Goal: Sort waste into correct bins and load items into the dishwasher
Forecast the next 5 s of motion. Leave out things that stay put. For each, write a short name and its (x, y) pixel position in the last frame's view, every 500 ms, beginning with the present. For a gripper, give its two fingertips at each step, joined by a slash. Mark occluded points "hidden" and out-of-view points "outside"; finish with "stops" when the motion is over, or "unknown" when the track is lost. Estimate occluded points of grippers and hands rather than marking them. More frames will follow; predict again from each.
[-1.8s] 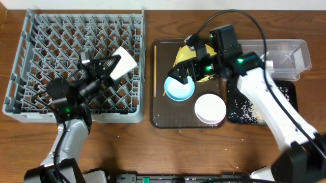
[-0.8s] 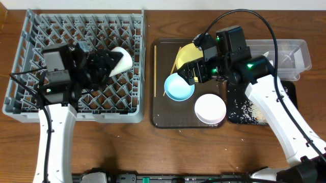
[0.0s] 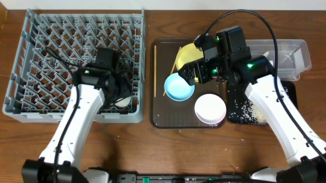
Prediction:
white cup: (122, 99) (127, 104) (124, 103) stops
pale pink bowl: (210, 109) (210, 109) (210, 109) (210, 109) (210, 109) (210, 109) (210, 109) (210, 109) (210, 109) (209, 111) (206, 99)
robot's left gripper: (112, 99)/(128, 92) (120, 105)/(136, 100) (116, 102)/(137, 96) (118, 97)/(139, 91) (148, 86)/(169, 86) (178, 97)/(198, 101) (191, 105)/(208, 110) (194, 107)/(206, 110) (195, 108)/(205, 110) (196, 109)/(197, 109) (182, 89)/(183, 89)
robot's right gripper: (179, 73)/(200, 64) (180, 75)/(201, 66) (180, 75)/(201, 67) (182, 71)/(204, 64) (216, 61)/(243, 58) (224, 65)/(251, 65) stops

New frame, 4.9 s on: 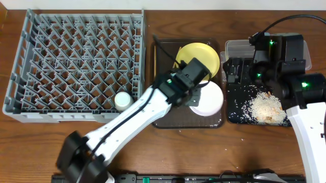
pale pink bowl: (206, 99) hidden (137, 15) (120, 13) (114, 16) (111, 22) (117, 26) (127, 32) (129, 38) (130, 45) (130, 46)
robot's left gripper: (190, 94)/(191, 94) (152, 64)/(153, 64) (122, 24)/(123, 24) (108, 10)/(108, 10) (106, 13)/(107, 13) (101, 19)/(102, 20) (110, 24)/(111, 24) (111, 29)/(117, 32) (130, 33)/(136, 38) (135, 35)/(144, 41) (149, 55)/(163, 59)

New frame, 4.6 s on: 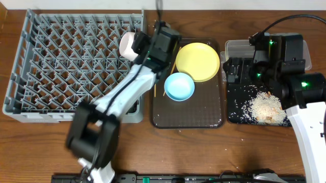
light blue bowl: (179, 87) (179, 87) (179, 87) (179, 87) (181, 87) (183, 87) (167, 79) (130, 61) (109, 53) (111, 59) (114, 65)
robot's left gripper: (137, 34)/(148, 39) (152, 65)/(166, 68) (162, 84)/(175, 85) (163, 89)/(175, 90) (167, 89)/(176, 89) (171, 89)/(172, 89) (164, 73)/(165, 73) (121, 59)/(122, 59) (100, 55)/(101, 55) (105, 62)/(106, 62) (106, 64)/(107, 64)

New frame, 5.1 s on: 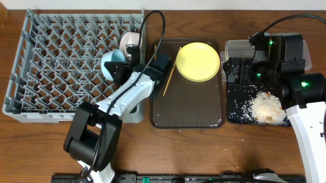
light blue bowl: (114, 65) (114, 64) (115, 65) (121, 72) (124, 76) stops
yellow plate: (198, 62) (198, 62) (198, 62) (198, 62) (198, 62) (198, 62) (198, 62) (198, 60) (200, 56) (204, 64) (198, 51)
robot's left gripper: (106, 64)/(106, 64) (98, 63)/(99, 63) (108, 67)/(110, 67) (113, 77)/(119, 78) (127, 74)/(145, 75) (159, 64)/(174, 59) (175, 69)/(187, 63) (180, 72)/(191, 67) (185, 69)/(187, 68) (184, 69)/(185, 69) (174, 53)/(175, 53)

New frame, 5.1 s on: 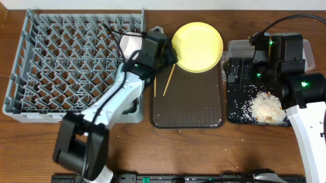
yellow plate: (197, 47) (156, 28) (123, 24) (105, 25) (96, 27) (99, 33) (102, 34) stops
robot's left gripper: (173, 49)/(174, 49) (127, 30)/(127, 30) (82, 19)/(83, 19) (73, 15)/(74, 15) (77, 22)/(78, 22) (77, 29)/(89, 30) (86, 20)/(110, 22) (122, 52)/(145, 53) (133, 59)/(155, 59) (158, 55)/(177, 57) (162, 67)/(177, 70)

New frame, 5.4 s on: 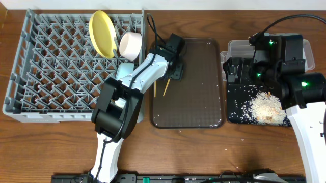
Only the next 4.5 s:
wooden chopstick: (172, 71) (172, 71) (177, 74) (168, 69) (112, 53) (112, 68) hidden (113, 74) stops
robot's left gripper: (164, 70)/(178, 74) (165, 71)/(173, 74) (174, 81)/(175, 81) (165, 74)/(166, 74) (112, 55)/(113, 55) (94, 67)/(106, 68) (112, 61)/(125, 61) (152, 62)/(165, 63) (156, 68)/(167, 69) (157, 64)/(168, 66)

